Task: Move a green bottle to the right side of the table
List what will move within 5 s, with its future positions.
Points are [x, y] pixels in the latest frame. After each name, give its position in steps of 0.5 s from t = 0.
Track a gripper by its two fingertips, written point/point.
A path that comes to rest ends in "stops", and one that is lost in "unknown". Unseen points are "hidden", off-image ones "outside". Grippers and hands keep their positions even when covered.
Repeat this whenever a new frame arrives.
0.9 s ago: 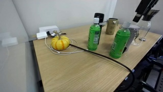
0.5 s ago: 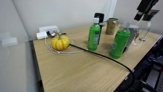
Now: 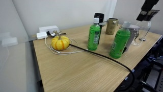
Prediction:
green bottle with white cap: [120, 42] [120, 42] [120, 42] [120, 42] [119, 42] [118, 40] [115, 29] [114, 13] [113, 3] hidden [141, 9]
black robot gripper: [139, 20]/[141, 19] [129, 27]/[131, 25] [124, 30]/[127, 26] [120, 32]/[125, 28] [120, 30]/[124, 27] [118, 27]/[122, 25] [116, 18]/[120, 16] outside outside outside outside

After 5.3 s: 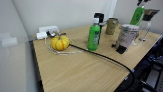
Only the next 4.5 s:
green bottle with white cap: [138, 16] [131, 24] [130, 24] [130, 25] [130, 25] [130, 26] [126, 27] [124, 27] stops
black robot gripper: [138, 5]/[144, 3] [131, 13]/[137, 11] [130, 14]/[136, 12] [130, 14]/[135, 12] [130, 16]/[136, 14] [127, 20]/[134, 17] [124, 20]/[133, 19] [125, 15]/[134, 16] [126, 9]/[135, 10] [127, 2]/[137, 3]

